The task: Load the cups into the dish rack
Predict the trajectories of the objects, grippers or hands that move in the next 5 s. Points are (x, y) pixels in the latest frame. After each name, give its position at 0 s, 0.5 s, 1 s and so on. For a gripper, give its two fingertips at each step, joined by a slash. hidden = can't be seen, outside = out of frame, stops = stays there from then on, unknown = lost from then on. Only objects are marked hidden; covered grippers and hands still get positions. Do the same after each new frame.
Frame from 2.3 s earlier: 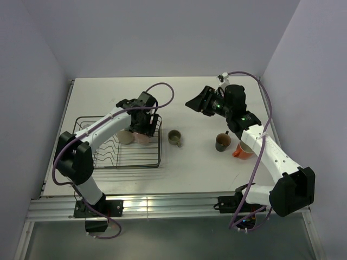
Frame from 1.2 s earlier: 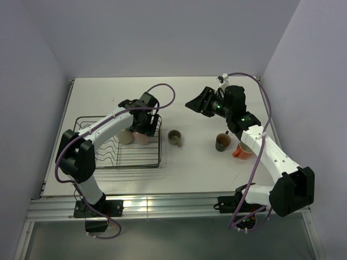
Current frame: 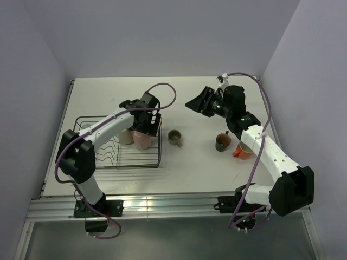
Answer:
orange mug: (246, 148) (246, 148) (246, 148) (246, 148) (246, 148) (246, 148) (247, 149) (251, 147) (225, 124) (185, 98) (162, 96)
robot's left gripper: (134, 130)/(151, 135) (134, 121)/(153, 126) (130, 109)/(151, 112) (133, 112)/(153, 115) (134, 113)/(154, 117) (134, 113)/(154, 117) (134, 114)/(154, 117) (135, 114)/(155, 118) (135, 113)/(155, 116) (126, 98)/(138, 96) (138, 101)/(142, 100)
robot's right gripper: (186, 104)/(193, 107) (186, 104)/(193, 107) (202, 104)/(212, 107) (239, 117)/(247, 123) (247, 128)/(255, 135) (242, 134)/(249, 141) (240, 139)/(246, 144) (247, 142)/(247, 142) (238, 114)/(238, 114) (187, 91)/(187, 91) (159, 90)/(159, 90)

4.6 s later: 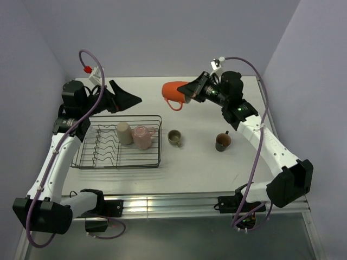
orange mug: (176, 94) (158, 96) (145, 99) (140, 103) (140, 106) (139, 107) (132, 108) (117, 124) (116, 138) (119, 142) (121, 144)
robot's left gripper: (132, 101)/(141, 99) (138, 101)/(142, 99) (138, 101)/(142, 100) (138, 103)/(141, 102) (137, 104)/(141, 103) (136, 108)/(141, 106) (123, 104)/(134, 102) (102, 124)/(118, 119) (103, 138)/(122, 135) (107, 142)/(125, 141) (109, 142)/(127, 142)
robot's right gripper: (178, 89)/(178, 89) (158, 89)/(158, 89) (150, 96)/(150, 96) (145, 99)/(145, 99) (145, 100)/(145, 100) (148, 97)/(151, 97) (159, 95)/(164, 96) (168, 99)/(174, 100) (170, 98)/(177, 99) (172, 100)/(178, 101) (173, 102)/(179, 103)

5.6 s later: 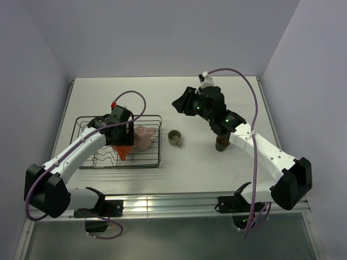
robot's left gripper: (111, 144)/(129, 144) (112, 145)/(130, 146) (112, 146)/(130, 146) (113, 146)/(130, 147) (114, 146)/(132, 147) (113, 146)/(132, 147) (111, 140)/(131, 139) (107, 127)/(128, 124) (109, 117)/(130, 115) stops
robot's right gripper: (173, 103)/(179, 104) (173, 103)/(179, 104) (174, 104)/(180, 104) (174, 103)/(180, 104) (175, 103)/(181, 104) (175, 104)/(181, 105) (175, 105)/(181, 106) (181, 110)/(188, 111) (212, 126)/(216, 127) (215, 127)/(221, 129) (186, 136)/(192, 136)

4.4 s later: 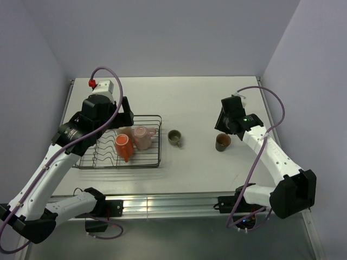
robot's left gripper: (111, 116)/(132, 114) (111, 116)/(132, 115) (110, 117)/(131, 115) (110, 118)/(132, 117) (110, 120)/(132, 118) (110, 121)/(132, 120) (110, 122)/(132, 121) stops
robot's right gripper: (218, 127)/(223, 128) (188, 135)/(194, 135) (177, 141)/(183, 140) (177, 140)/(182, 139) (178, 138)/(183, 138) (175, 134)/(180, 134) (177, 133)/(182, 132) (177, 132)/(182, 130) (176, 132)/(180, 130) (177, 134)/(178, 133) (185, 132)/(185, 132)

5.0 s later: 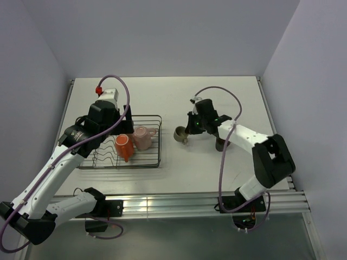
small olive-grey mug: (181, 135) (168, 123) (165, 122) (161, 122) (159, 122) (158, 122) (157, 122) (157, 122) (157, 122) (158, 122) (155, 117)
robot's left gripper: (111, 123)/(132, 123) (122, 113)/(141, 116) (134, 111)/(151, 122) (142, 113)/(157, 125) (145, 113)/(160, 125) (146, 113)/(161, 125) (148, 114)/(162, 126) (150, 117)/(161, 126) (151, 118)/(161, 126) (151, 118)/(161, 126) (149, 113)/(159, 121)
robot's right gripper: (186, 131)/(186, 131) (171, 120)/(171, 120) (165, 124)/(165, 124) (161, 126)/(161, 126) (159, 125)/(159, 125) (157, 126)/(157, 126) (157, 125)/(157, 125) (156, 125)/(156, 125) (157, 125)/(156, 126) (158, 122)/(157, 126) (163, 118)/(161, 123)

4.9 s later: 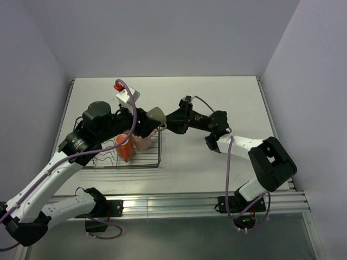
small olive-grey mug: (156, 118) (150, 112) (128, 111) (98, 125) (85, 133) (84, 135) (85, 138) (86, 140) (87, 142) (89, 144) (89, 145)
robot's left gripper: (149, 114)/(159, 121) (141, 110)/(153, 115) (120, 109)/(135, 109) (88, 127)/(102, 121) (77, 137)/(89, 129) (77, 139)/(89, 131) (78, 141)/(90, 134) (78, 143)/(90, 136) (80, 145)/(91, 138) (81, 147)/(92, 140) (82, 148)/(93, 141)
robot's right gripper: (163, 118)/(161, 124) (168, 125)/(166, 130) (176, 112)/(178, 116) (188, 115)/(193, 117) (189, 118)/(194, 120) stops

